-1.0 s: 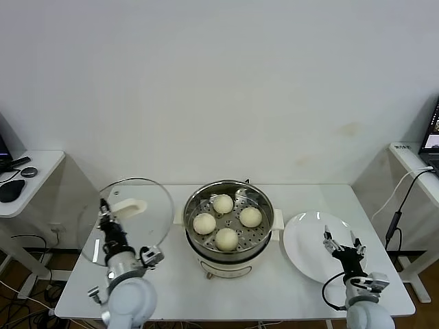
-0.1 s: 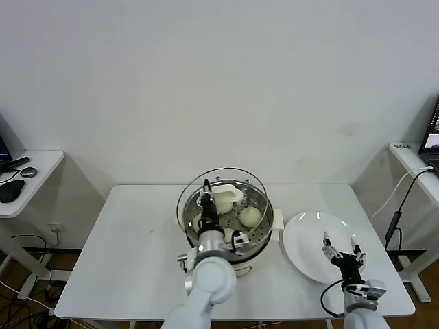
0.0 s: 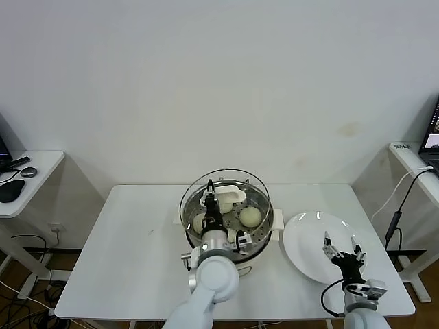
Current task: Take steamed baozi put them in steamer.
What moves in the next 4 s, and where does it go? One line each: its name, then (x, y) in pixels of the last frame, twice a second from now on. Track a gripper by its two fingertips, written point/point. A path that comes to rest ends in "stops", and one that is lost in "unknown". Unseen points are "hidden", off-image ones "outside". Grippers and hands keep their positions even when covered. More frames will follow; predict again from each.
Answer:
left gripper: (210, 180)/(211, 194) (218, 182)/(219, 197) (220, 186)/(221, 200) (220, 187)/(220, 201) (219, 188)/(220, 202) (222, 187)/(223, 203) (223, 185)/(223, 205) (204, 183)/(212, 205) (151, 200)/(176, 216)
right gripper: (326, 231)/(352, 237) (326, 232)/(352, 237) (326, 232)/(351, 238) (325, 232)/(351, 238) (325, 232)/(350, 238) (325, 233)/(350, 239) (324, 233)/(350, 239) (318, 235)/(344, 239) (298, 240)/(324, 241)

